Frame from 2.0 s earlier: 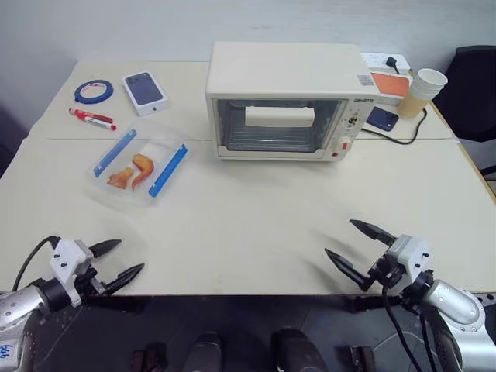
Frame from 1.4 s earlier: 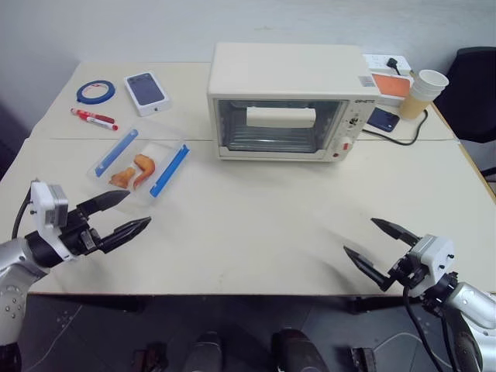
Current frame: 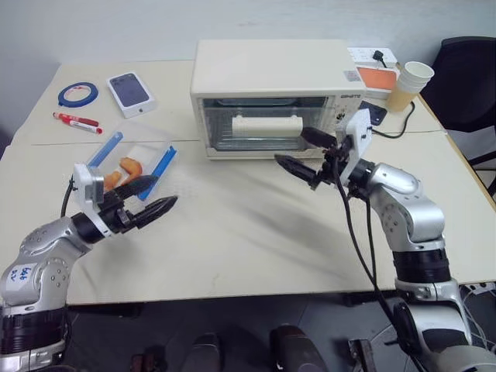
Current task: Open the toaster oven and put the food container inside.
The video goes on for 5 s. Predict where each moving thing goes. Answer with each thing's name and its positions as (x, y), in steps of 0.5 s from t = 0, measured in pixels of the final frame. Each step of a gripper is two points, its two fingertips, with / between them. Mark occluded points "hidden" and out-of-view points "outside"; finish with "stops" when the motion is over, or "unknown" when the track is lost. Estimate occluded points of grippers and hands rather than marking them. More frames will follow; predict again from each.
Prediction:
clear food container with blue clips: (128, 168) (129, 168) (135, 166) (139, 165) (138, 166) (143, 164) (132, 166) (132, 169) (139, 174) (135, 184) (197, 174)
glass toaster oven door with white handle: (265, 131) (267, 150) (275, 163) (275, 177) (271, 184) (274, 186) (266, 186) (266, 186) (268, 185) (267, 185) (277, 186)
left gripper: (158, 177)/(178, 196) (180, 133)/(184, 138) (224, 143)/(226, 146) (182, 169)/(193, 176) (127, 187)/(148, 199) (23, 237)/(61, 236) (99, 184)/(107, 188) (115, 184)/(117, 189) (112, 188)/(113, 191) (97, 195)/(98, 198) (153, 165)/(155, 169)
right gripper: (300, 130)/(274, 155) (299, 160)/(275, 189) (308, 179)/(285, 208) (312, 186)/(292, 221) (296, 174)/(277, 214) (281, 176)/(266, 220) (286, 185)/(273, 227) (289, 187)/(274, 228) (291, 185)/(274, 226) (291, 184)/(274, 225) (329, 183)/(307, 220)

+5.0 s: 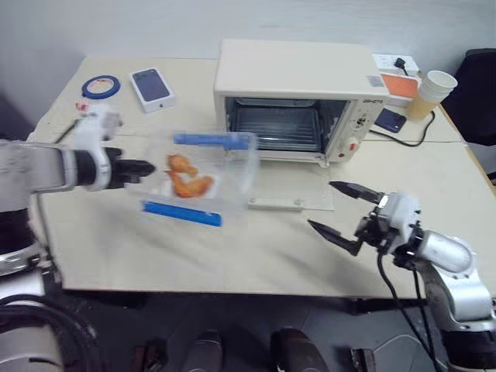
clear food container with blue clips: (197, 174) (234, 178) (261, 177) (280, 174) (285, 175) (281, 174) (277, 153) (274, 130) (268, 120) (263, 117) (262, 117)
glass toaster oven door with white handle: (277, 186) (276, 186) (276, 186) (274, 185) (278, 186) (274, 185) (274, 185) (271, 185) (267, 184) (265, 182) (265, 178)
left gripper: (153, 165)/(155, 169) (194, 164)/(195, 168) (223, 158)/(224, 162) (243, 136)/(244, 140) (201, 199)/(202, 203) (231, 212)/(232, 215) (246, 183)/(248, 185) (248, 152)/(249, 155) (245, 141)/(246, 144) (222, 150)/(225, 155) (184, 163)/(189, 171)
right gripper: (329, 183)/(307, 220) (342, 187)/(316, 222) (350, 191)/(321, 224) (358, 193)/(325, 225) (317, 229)/(305, 247) (313, 215)/(312, 217) (312, 184)/(311, 187) (311, 150)/(310, 153) (309, 137)/(308, 141) (312, 151)/(310, 155) (312, 167)/(311, 171)

